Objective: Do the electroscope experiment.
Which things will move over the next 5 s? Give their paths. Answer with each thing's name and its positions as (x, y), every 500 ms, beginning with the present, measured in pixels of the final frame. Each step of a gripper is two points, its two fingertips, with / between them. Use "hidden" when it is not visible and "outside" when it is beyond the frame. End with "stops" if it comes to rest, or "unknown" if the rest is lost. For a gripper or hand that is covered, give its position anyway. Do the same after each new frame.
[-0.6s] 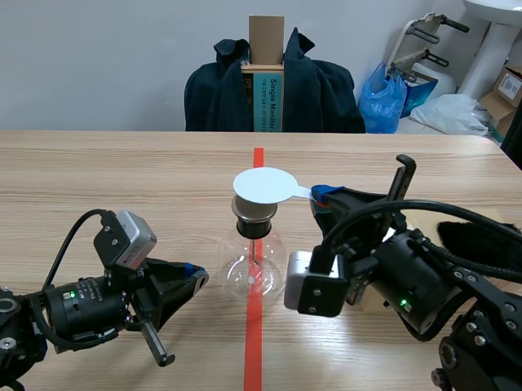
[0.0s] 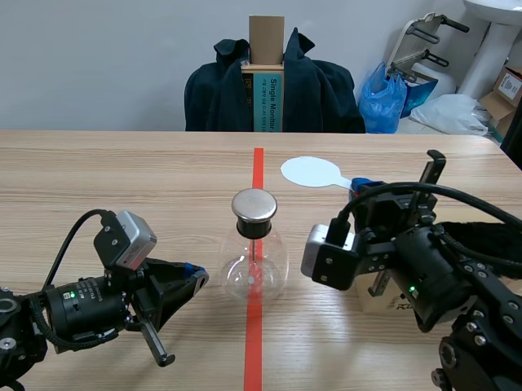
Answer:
white round paddle with red-taped handle: (323, 175) (305, 178) (287, 182) (268, 185) (293, 176) (329, 169) (295, 174) (291, 176) (286, 178) (300, 175) (349, 151)
robot's right gripper: (354, 185)/(355, 184) (350, 185)/(351, 184) (316, 194)/(316, 192) (306, 191)/(306, 189) (329, 183)/(329, 182) (358, 178)/(358, 177) (330, 183)/(330, 182) (310, 189)/(310, 188) (305, 191)/(306, 190) (335, 182)/(335, 181) (372, 171)/(373, 170)

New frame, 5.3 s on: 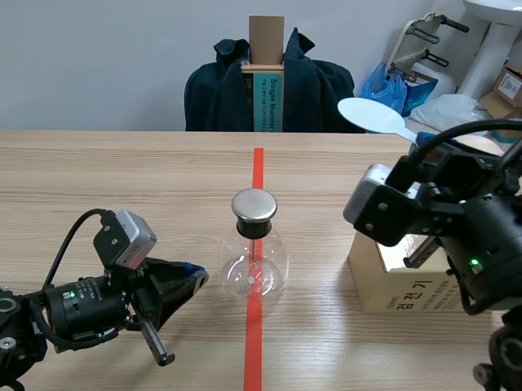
white round paddle with red-taped handle: (384, 123) (450, 198) (478, 213) (450, 246) (442, 245) (440, 250) (439, 255) stops
robot's left gripper: (203, 275)/(203, 275) (198, 276)/(198, 276) (109, 285)/(109, 285) (78, 239)/(116, 325) (78, 235)/(117, 320) (78, 236)/(117, 321) (78, 237)/(117, 321) stops
robot's right gripper: (418, 139)/(419, 137) (486, 220)/(487, 219) (510, 244)/(512, 243) (477, 273)/(480, 271) (468, 272)/(471, 270) (447, 291)/(497, 250) (455, 336)/outside (416, 202)/outside (332, 210)/(412, 123) (337, 245)/(401, 147) (355, 267)/(411, 173)

